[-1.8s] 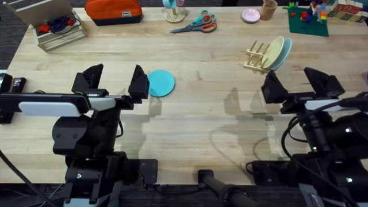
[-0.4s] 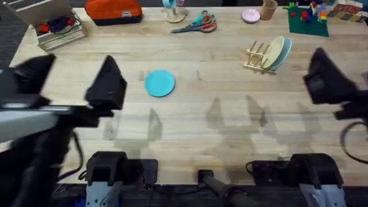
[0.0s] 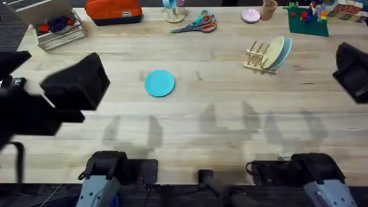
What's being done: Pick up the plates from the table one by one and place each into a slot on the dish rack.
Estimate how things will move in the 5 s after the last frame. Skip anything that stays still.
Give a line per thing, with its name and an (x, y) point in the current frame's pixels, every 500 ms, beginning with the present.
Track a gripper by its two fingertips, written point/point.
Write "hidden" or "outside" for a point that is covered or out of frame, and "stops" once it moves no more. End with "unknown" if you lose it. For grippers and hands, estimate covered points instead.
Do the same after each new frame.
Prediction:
left gripper: (30, 53)/(95, 53) (89, 43)/(92, 46) (115, 37)/(81, 41) (105, 39)/(79, 39) (126, 44)/(124, 43) (134, 46)/(133, 45) (140, 59)/(139, 58) (147, 72)/(146, 71) (149, 78)/(148, 77) (152, 83)/(152, 82) (153, 85)/(152, 83)
right gripper: (343, 43)/(367, 45) (323, 46)/(355, 46) (308, 47)/(345, 46) (304, 48)/(340, 45) (304, 48)/(340, 45) (304, 48)/(340, 45) (304, 48)/(340, 45) (304, 48)/(340, 45) (304, 48)/(340, 45) (304, 48)/(339, 45) (282, 44)/(313, 47)

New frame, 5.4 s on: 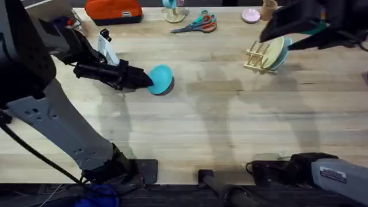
turquoise plate: (160, 80) (160, 80) (160, 80) (160, 80) (160, 80) (160, 80) (159, 80) (158, 79) (161, 80) (178, 73) (212, 55)
left gripper: (153, 85)/(152, 83) (153, 85)/(152, 83) (153, 85)/(152, 83) (153, 85)/(152, 83) (153, 85)/(152, 83) (153, 85)/(152, 83) (153, 85)/(152, 83) (153, 84)/(152, 83) (149, 83)/(149, 81) (137, 79)/(136, 77) (123, 77)/(122, 76)
right gripper: (260, 40)/(289, 48) (221, 55)/(246, 59) (188, 68)/(212, 70) (172, 73)/(196, 73) (159, 75)/(183, 77) (152, 77)/(175, 80) (156, 79)/(168, 81) (159, 80)/(164, 81) (162, 81)/(166, 82) (179, 75)/(182, 75) (213, 58)/(216, 59)

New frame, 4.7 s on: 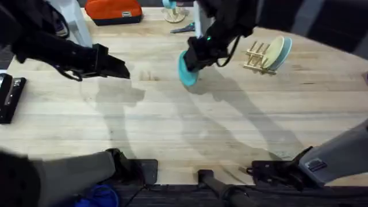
turquoise plate: (189, 68) (228, 50) (266, 45) (289, 43) (306, 42) (317, 41) (307, 31) (294, 31) (288, 34) (286, 28) (286, 31)
left gripper: (129, 76)/(129, 75) (121, 78)/(120, 76) (120, 79)/(117, 78) (124, 79)/(114, 79) (131, 80)/(108, 80) (134, 80)/(105, 81) stops
right gripper: (189, 70)/(192, 70) (229, 53)/(232, 54) (266, 49)/(270, 50) (288, 48)/(292, 48) (305, 46)/(308, 46) (315, 44)/(319, 45) (305, 32)/(309, 33) (292, 31)/(296, 32) (287, 35)/(290, 35) (286, 29)/(289, 30) (285, 32)/(288, 32)

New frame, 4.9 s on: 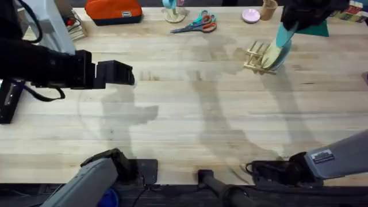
turquoise plate: (287, 29) (278, 38) (275, 40) (272, 44) (264, 53) (265, 54) (267, 55) stops
cream plate: (273, 52) (273, 52) (273, 52) (273, 52) (273, 53) (275, 54) (278, 55) stops
pale blue plate: (280, 54) (280, 54) (280, 54) (280, 54) (280, 55) (283, 55) (285, 56) stops
right gripper: (287, 30)/(290, 30) (277, 39)/(280, 40) (274, 41)/(278, 41) (271, 44)/(275, 45) (263, 53)/(267, 54) (260, 54)/(270, 55) (257, 55)/(274, 56) (257, 53)/(279, 54) (261, 46)/(286, 47) (282, 36)/(312, 38) (307, 29)/(342, 32)

